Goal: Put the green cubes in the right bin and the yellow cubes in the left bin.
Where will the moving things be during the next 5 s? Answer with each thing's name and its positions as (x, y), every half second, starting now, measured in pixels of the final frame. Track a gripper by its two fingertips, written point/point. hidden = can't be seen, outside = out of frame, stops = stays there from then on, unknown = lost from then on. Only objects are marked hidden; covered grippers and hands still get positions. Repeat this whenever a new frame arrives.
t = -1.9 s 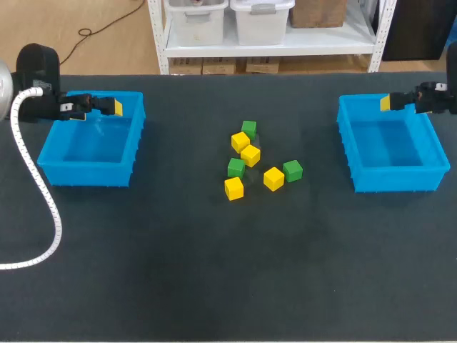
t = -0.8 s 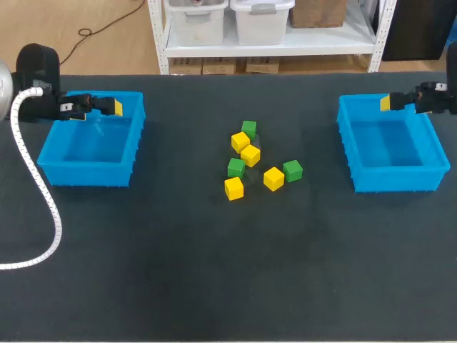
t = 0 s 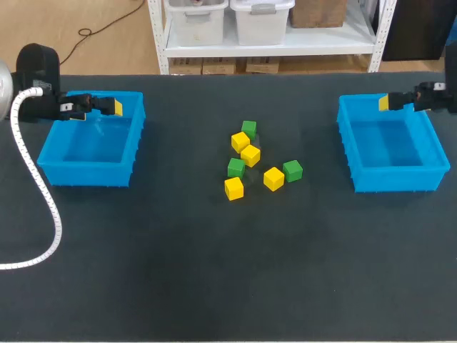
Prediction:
green cube: (293, 171) (293, 171) (293, 171) (293, 171) (293, 171) (292, 171) (292, 171) (293, 155) (370, 73) (421, 114) (400, 156)
robot's right gripper: (381, 106)/(413, 106) (338, 123)/(367, 102) (325, 154)/(339, 118) (310, 171)/(305, 131) (300, 184)/(293, 146) (297, 191)/(293, 154) (293, 188)/(291, 159) (294, 163)/(295, 148) (365, 82)/(372, 68) (417, 120)/(430, 112) (398, 116)/(427, 105)

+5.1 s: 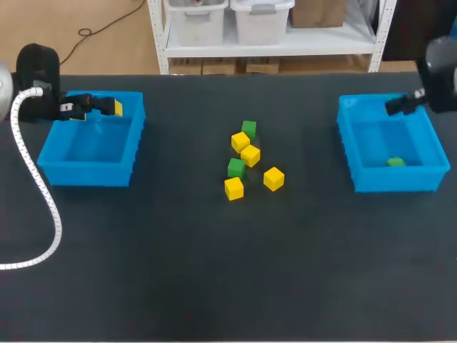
green cube: (236, 169) (236, 169) (236, 169) (236, 169) (236, 169) (236, 169) (236, 169) (236, 169) (236, 169) (236, 169) (254, 151)
robot's right gripper: (390, 108)/(424, 94) (323, 104)/(360, 83) (273, 130)/(311, 105) (238, 164)/(283, 157) (210, 164)/(255, 169) (210, 157)/(253, 159) (212, 159)/(255, 162) (213, 158)/(255, 161) (217, 165)/(257, 168) (216, 166)/(255, 169) (227, 165)/(243, 167)

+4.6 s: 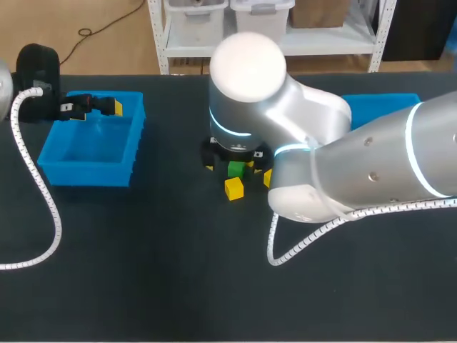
green cube: (236, 169) (259, 147) (281, 125) (303, 103) (354, 127) (385, 141) stops
robot's right gripper: (216, 166)/(255, 169) (228, 165)/(242, 166) (222, 136)/(236, 137) (300, 95)/(315, 99) (373, 111)/(387, 117) (380, 104)/(408, 118) (341, 57)/(380, 68) (277, 56)/(316, 59) (252, 80)/(291, 84) (240, 101)/(278, 104) (238, 114)/(276, 115)

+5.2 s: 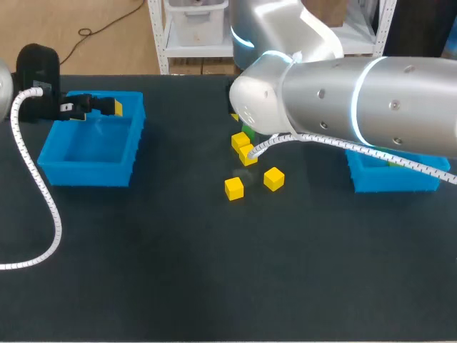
green cube: (248, 130) hidden (248, 130) hidden hidden hidden hidden (363, 72) (381, 94) (373, 118) (361, 123)
robot's right gripper: (241, 118)/(279, 118) (238, 127)/(275, 124) (234, 123)/(271, 123) (232, 122)/(269, 123) (234, 129)/(269, 130) (243, 129)/(256, 130) (257, 92)/(270, 94) (323, 64)/(336, 69) (386, 100)/(399, 107) (378, 102)/(397, 112) (364, 99)/(402, 117)

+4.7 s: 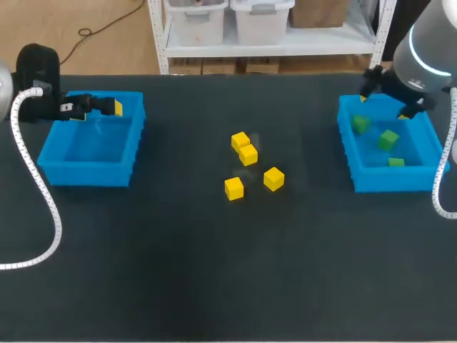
yellow cube: (233, 189) (233, 189) (233, 189) (233, 189) (233, 189) (233, 189) (233, 189) (233, 188) (228, 184) (201, 157) (155, 129)
robot's left gripper: (85, 117)/(119, 113) (82, 117)/(116, 115) (127, 103)/(158, 113) (166, 124)/(197, 139) (207, 136)/(237, 153) (219, 158)/(245, 179) (215, 172)/(242, 193) (213, 178)/(241, 198) (223, 182)/(237, 193) (208, 156)/(220, 164) (134, 110)/(149, 115)

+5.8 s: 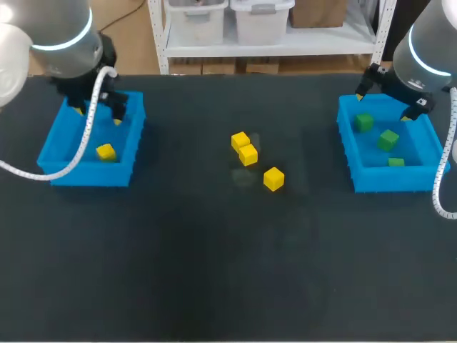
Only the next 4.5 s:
yellow cube: (273, 179) (273, 179) (273, 179) (273, 179) (273, 179) (273, 179) (272, 177) (270, 174) (236, 119) (146, 111)
robot's left gripper: (86, 113)/(114, 121) (164, 89)/(196, 110) (238, 107)/(262, 132) (255, 126)/(277, 152) (263, 152)/(285, 180) (264, 166)/(287, 194) (264, 166)/(286, 194) (268, 170)/(275, 180) (231, 116)/(241, 125) (140, 109)/(153, 114)

